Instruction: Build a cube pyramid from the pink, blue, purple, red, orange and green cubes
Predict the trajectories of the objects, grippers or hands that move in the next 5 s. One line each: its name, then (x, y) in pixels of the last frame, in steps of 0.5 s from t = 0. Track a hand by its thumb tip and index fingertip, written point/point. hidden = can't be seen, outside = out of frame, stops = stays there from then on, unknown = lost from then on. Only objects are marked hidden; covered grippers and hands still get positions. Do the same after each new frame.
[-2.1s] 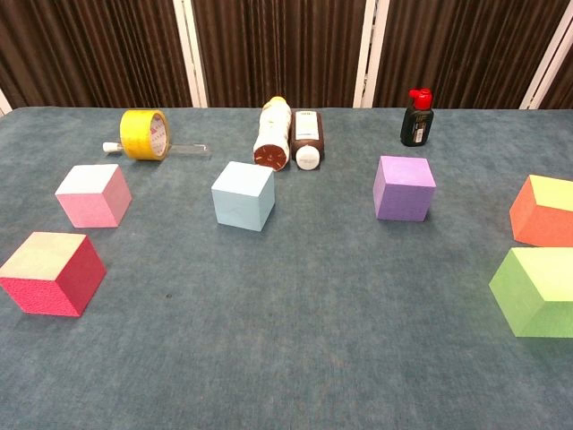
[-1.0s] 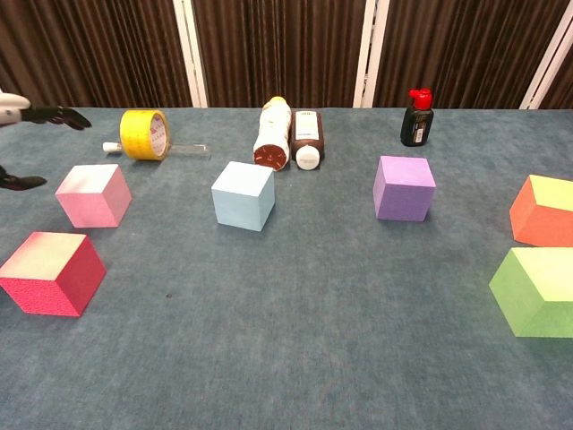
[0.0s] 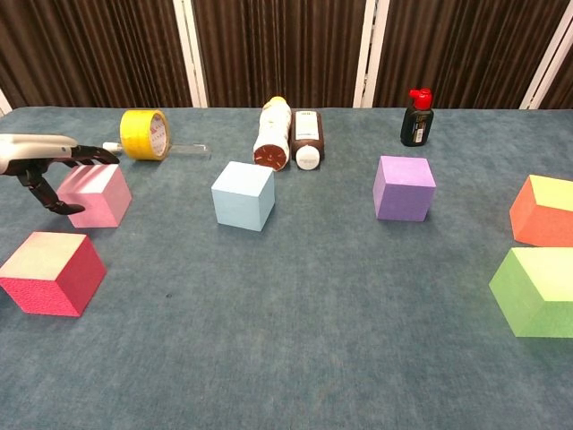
pink cube: (94, 195) (132, 186) (180, 178) (204, 188) (202, 193) (210, 193) stops
light blue cube: (244, 195) (244, 195) (244, 195) (252, 197) (251, 197) (257, 195) stops
left hand: (84, 209)/(118, 162) (129, 194)/(154, 155) (178, 186)/(205, 151) (204, 196)/(230, 160) (202, 202)/(228, 164) (211, 202)/(236, 164) (212, 203)/(238, 164) (210, 206)/(242, 161) (204, 203)/(236, 156) (199, 198)/(230, 152) (202, 198)/(234, 153)

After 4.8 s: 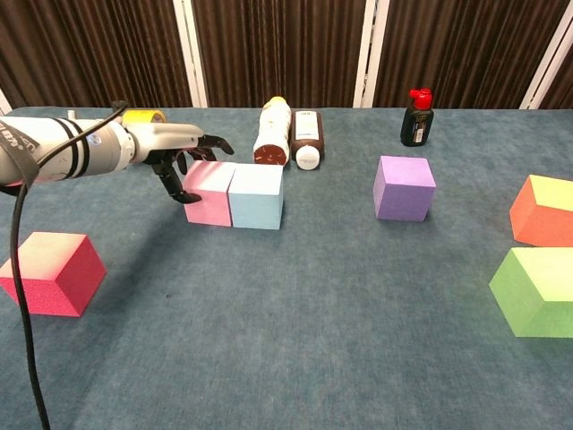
pink cube: (209, 193) (211, 193) (211, 193) (211, 193) (212, 193) (217, 193) (223, 193) stops
light blue cube: (256, 195) (259, 196) (259, 196) (259, 196) (259, 196) (264, 196) (270, 196) stops
purple cube: (404, 188) (404, 188) (404, 188) (404, 188) (404, 188) (404, 188) (404, 188) (404, 188) (404, 188) (401, 186) (377, 182)
left hand: (201, 198)/(233, 153) (205, 199)/(235, 153) (206, 203)/(238, 157) (181, 197)/(217, 150) (174, 190)/(211, 143) (192, 185)/(228, 139) (155, 167)/(191, 113) (65, 148)/(104, 76) (33, 152)/(73, 76) (26, 155)/(67, 79) (22, 157)/(63, 80)
right hand: outside outside outside outside outside outside outside (523, 169)/(492, 93) (439, 189)/(414, 133) (410, 198)/(395, 152) (384, 195)/(374, 151)

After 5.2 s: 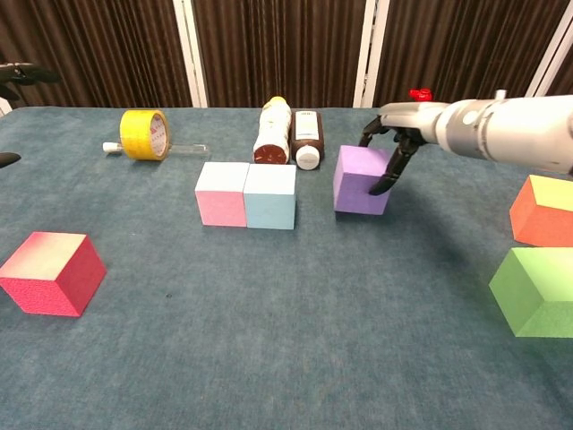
light blue cube: (270, 196) (270, 196) (270, 196) (270, 196) (268, 196) (268, 196) (268, 196) (265, 196) (260, 195) stops
purple cube: (363, 180) (329, 193) (321, 195) (321, 196) (318, 197) (318, 196) (318, 196) (315, 197) (309, 197) stops
left hand: (21, 157)/(61, 79) (13, 166)/(54, 88) (14, 170)/(54, 93) (15, 173)/(56, 97) (16, 176)/(58, 101) (18, 177)/(59, 102) (16, 177)/(58, 101) (15, 180)/(57, 104) (12, 184)/(55, 110) (8, 204)/(56, 129) (1, 248)/(56, 171)
right hand: (370, 193)/(361, 148) (335, 207)/(325, 162) (327, 207)/(320, 163) (327, 210)/(319, 165) (322, 211)/(314, 163) (328, 208)/(312, 150) (367, 191)/(348, 132) (351, 195)/(331, 138) (338, 199)/(320, 142) (382, 181)/(361, 120) (477, 142)/(450, 72)

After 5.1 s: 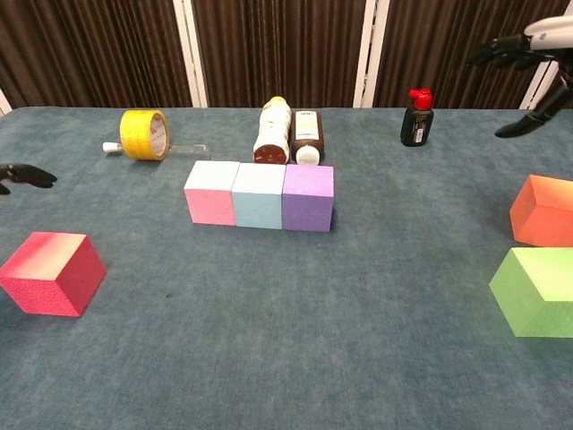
red cube: (53, 273) (54, 272) (79, 231) (155, 152) (218, 143) (233, 150) (231, 153) stops
left hand: (0, 257)/(56, 179) (19, 289)/(79, 217) (57, 242)/(106, 181) (137, 156)/(171, 107) (208, 144)/(236, 105) (225, 151)/(252, 116) (224, 154)/(251, 119) (223, 157)/(249, 121) (223, 158)/(250, 122) (224, 158)/(253, 118) (222, 162)/(256, 115)
right hand: (496, 134)/(467, 63) (523, 149)/(490, 75) (548, 145)/(518, 70) (571, 136)/(546, 61) outside outside outside outside outside outside outside

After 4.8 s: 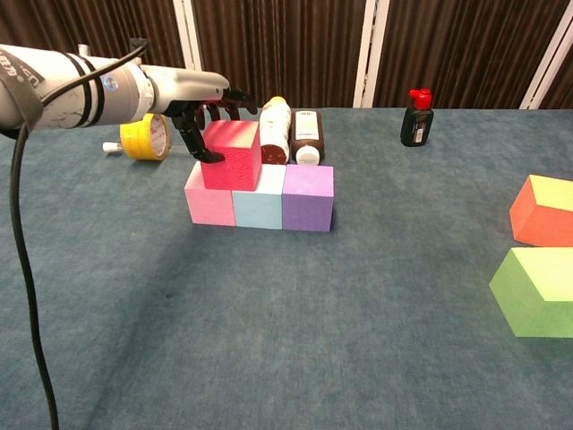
orange cube: (551, 211) (551, 211) (551, 211) (551, 211) (551, 211) (551, 211) (551, 211) (523, 168) (400, 136) (324, 144) (300, 146)
left hand: (224, 159)/(256, 113) (219, 168)/(256, 118) (216, 166)/(256, 116) (162, 112)/(198, 48) (77, 115)/(111, 39) (52, 142)/(86, 62) (42, 148)/(76, 66) (10, 135)/(44, 47) (0, 154)/(24, 68) (0, 169)/(17, 82) (0, 175)/(12, 89)
right hand: outside outside outside outside outside (571, 226)/(552, 168) (564, 228)/(551, 177) (542, 183)/(517, 124) (417, 147)/(398, 90) (334, 155)/(324, 101) (307, 157)/(299, 105)

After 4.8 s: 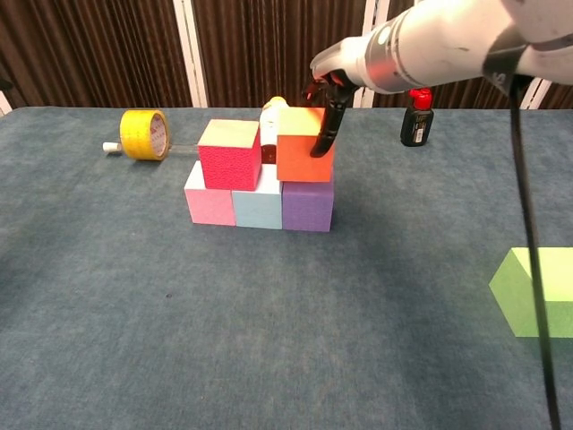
orange cube: (305, 144) (291, 150) (287, 150) (284, 152) (282, 153) (283, 152) (281, 155) stops
left hand: (0, 173)/(13, 86) (0, 178)/(11, 92) (0, 181)/(6, 94) (0, 184)/(6, 99) (0, 187)/(5, 102) (0, 189)/(4, 104) (0, 191)/(4, 107) (0, 194)/(4, 110) outside outside outside
right hand: (312, 155)/(304, 99) (298, 161)/(292, 114) (295, 160)/(289, 114) (291, 163)/(286, 116) (289, 165)/(285, 118) (290, 163)/(285, 117) (289, 166)/(284, 119) (288, 167)/(284, 121) (287, 168)/(284, 121) (286, 169)/(284, 122) (286, 172)/(282, 123)

